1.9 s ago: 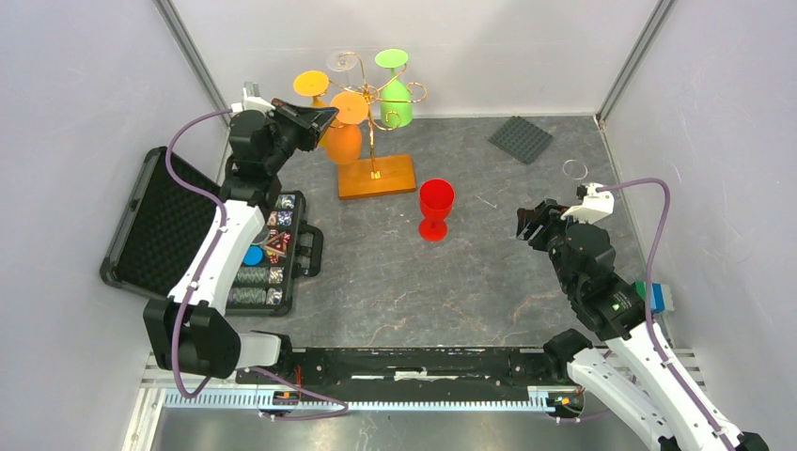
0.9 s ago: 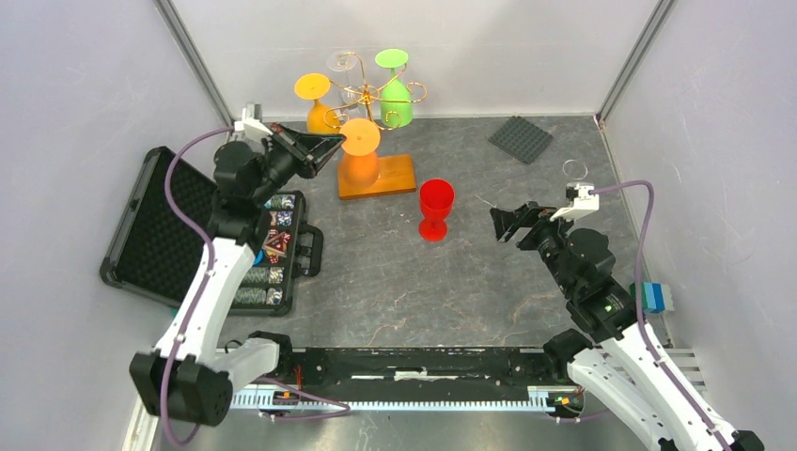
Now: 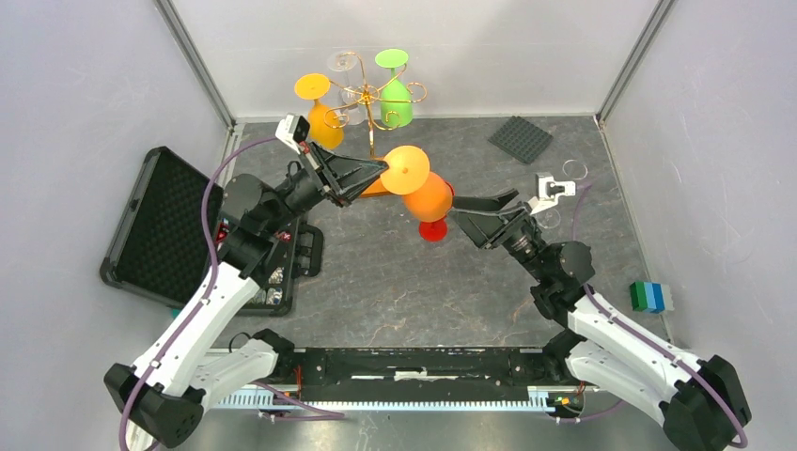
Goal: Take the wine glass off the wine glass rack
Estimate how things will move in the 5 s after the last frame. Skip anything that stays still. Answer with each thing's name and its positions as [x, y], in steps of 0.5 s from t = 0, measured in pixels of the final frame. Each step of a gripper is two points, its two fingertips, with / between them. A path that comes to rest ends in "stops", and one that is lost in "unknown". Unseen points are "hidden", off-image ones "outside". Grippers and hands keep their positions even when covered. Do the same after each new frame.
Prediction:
orange wine glass: [418, 184] [432, 184] [447, 188] [481, 157] [523, 140] hidden [501, 213] [498, 212] [494, 210] stops
robot's left gripper: [387, 162]/[387, 162] [393, 158]/[393, 158] [392, 154]/[392, 154] [394, 164]/[383, 154] [351, 178]/[378, 175] [334, 184]/[367, 183] [329, 183]/[363, 183] [326, 183]/[361, 182] [322, 183]/[358, 182] [308, 173]/[344, 168] [283, 143]/[316, 129]
robot's right gripper: [448, 209]/[451, 198] [462, 209]/[457, 196] [478, 207]/[477, 205] [480, 192]/[480, 192] [515, 155]/[515, 155] [502, 203]/[502, 203] [495, 218]/[495, 218] [496, 215]/[496, 215] [493, 211]/[498, 208] [484, 202]/[503, 191] [488, 188]/[511, 179]

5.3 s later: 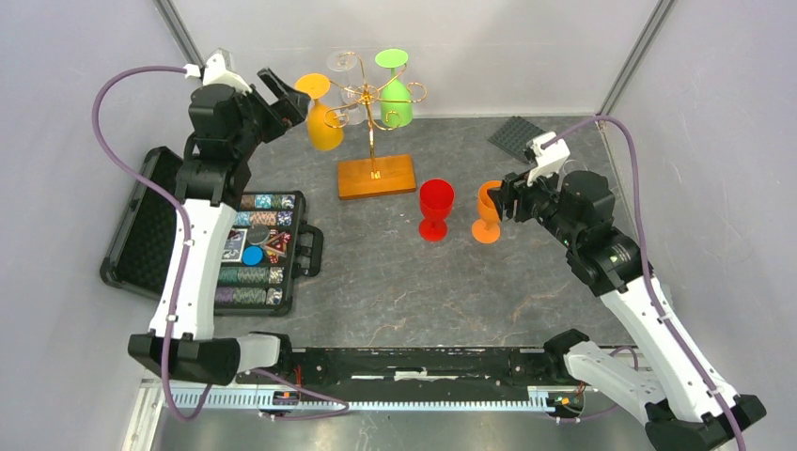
yellow wine glass: [321, 113] [321, 113] [322, 112] [321, 110] [313, 106] [311, 105] [313, 96] [323, 97] [328, 101] [324, 109] [299, 116]
robot's left gripper: [276, 114]/[307, 97] [291, 109]/[311, 92] [289, 97]/[296, 86] [304, 92]/[306, 87] [307, 87]/[307, 87] [305, 86]/[305, 86] [305, 78]/[305, 78] [315, 80]/[315, 80] [321, 82]/[321, 82] [319, 91]/[319, 91] [283, 107]/[283, 107]
robot's right gripper: [490, 189]/[513, 179] [496, 193]/[519, 183] [496, 193]/[518, 183] [495, 194]/[516, 185] [495, 194]/[516, 185] [495, 194]/[515, 185] [496, 193]/[516, 184] [495, 193]/[516, 184] [492, 193]/[517, 183] [484, 200]/[517, 184] [471, 202]/[500, 184]

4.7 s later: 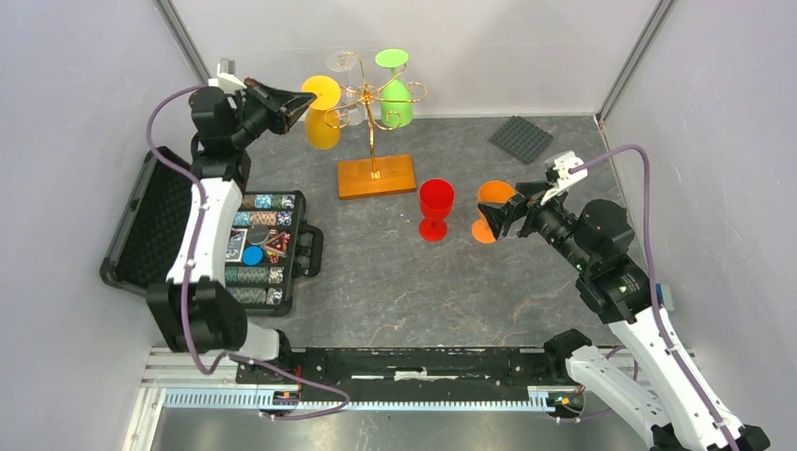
yellow wine glass: [323, 112] [288, 118] [365, 135] [434, 157] [461, 168] [472, 174] [484, 169] [517, 153] [559, 171] hidden hidden
robot's left gripper: [313, 95]/[313, 95] [281, 111]/[281, 111] [351, 137]/[351, 137] [413, 147]/[413, 147] [423, 152]/[423, 152] [424, 153]/[424, 153] [432, 154]/[421, 146] [426, 156]/[408, 141] [399, 167]/[410, 161] [370, 173]/[393, 178] [366, 179]/[390, 183]
robot's right gripper: [481, 201]/[515, 184] [466, 203]/[492, 185] [468, 203]/[484, 184] [498, 196]/[508, 183] [501, 214]/[498, 190] [497, 209]/[494, 201] [501, 208]/[501, 208] [520, 178]/[520, 178] [560, 182]/[560, 182] [557, 229]/[557, 229] [560, 242]/[560, 242]

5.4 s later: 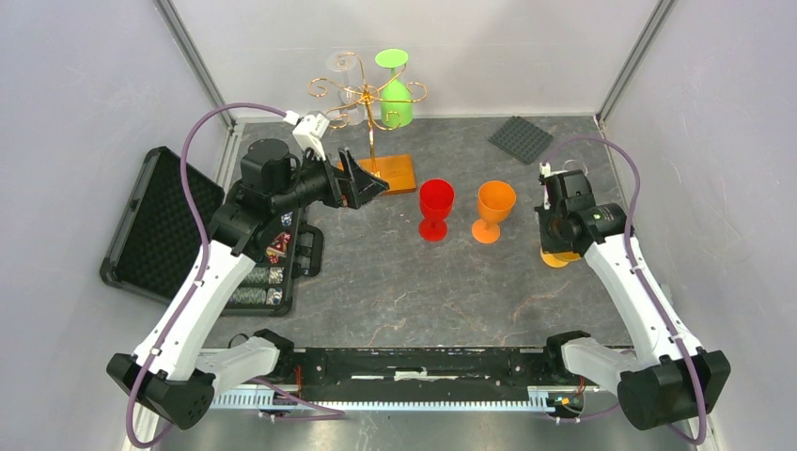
clear wine glass: [347, 88] [347, 88] [347, 88] [347, 88] [347, 88] [347, 88] [347, 88] [347, 88] [345, 87] [340, 79] [341, 65]
robot's left gripper: [361, 180]/[387, 185] [361, 184]/[387, 188] [361, 184]/[387, 188] [338, 174]/[369, 177] [293, 104]/[327, 94] [281, 61]/[299, 44] [325, 68]/[332, 54] [333, 59]/[335, 53] [335, 56]/[335, 56] [335, 51]/[335, 51] [331, 36]/[331, 36]
robot's right gripper: [552, 246]/[552, 246] [552, 252]/[554, 252] [556, 245]/[566, 244] [534, 205]/[552, 204] [505, 196]/[521, 193] [505, 192]/[520, 190] [503, 199]/[517, 198] stops

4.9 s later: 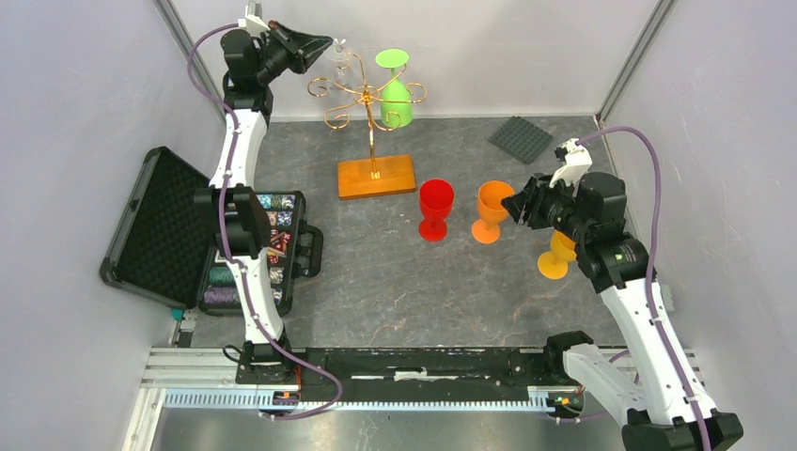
clear wine glass: [340, 67] [347, 57] [355, 70] [350, 69] [333, 79] [310, 84] [287, 110] [299, 161] [329, 197] [352, 218] [356, 218]
robot's left gripper: [331, 39]/[331, 39] [335, 30]/[335, 30] [351, 44]/[351, 44] [344, 41]/[344, 41] [328, 50]/[328, 50] [302, 50]/[302, 50] [280, 71]/[280, 71] [289, 133]/[289, 133] [322, 174]/[322, 174] [349, 194]/[349, 194] [348, 193]/[348, 193]
robot's right gripper: [504, 200]/[517, 198] [504, 202]/[517, 201] [505, 201]/[518, 200] [506, 201]/[519, 200] [505, 201]/[518, 200] [504, 200]/[521, 199] [494, 203]/[517, 198] [443, 222]/[459, 202] [374, 245]/[389, 214] [355, 231]/[373, 199] [348, 216]/[352, 208]

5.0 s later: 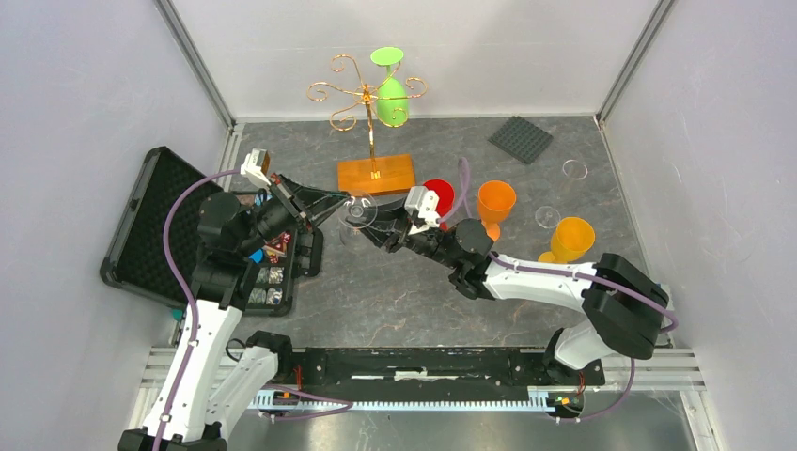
clear wine glass: [356, 218] [377, 216] [403, 212] [420, 209] [422, 208] [420, 205] [423, 202] [422, 194] stops
robot's left gripper: [348, 193]/[348, 193] [344, 198]/[345, 183] [366, 207]/[370, 192] [380, 209]/[383, 198] [383, 211]/[385, 200] [373, 211]/[377, 200] [388, 212]/[389, 203] [389, 204]/[386, 196] [391, 196]/[387, 189] [389, 199]/[388, 194] [389, 196]/[389, 196]
robot's right gripper: [348, 215]/[351, 209] [372, 209]/[372, 209] [443, 182]/[443, 182] [438, 184]/[438, 184] [443, 183]/[443, 183] [444, 177]/[444, 177] stops

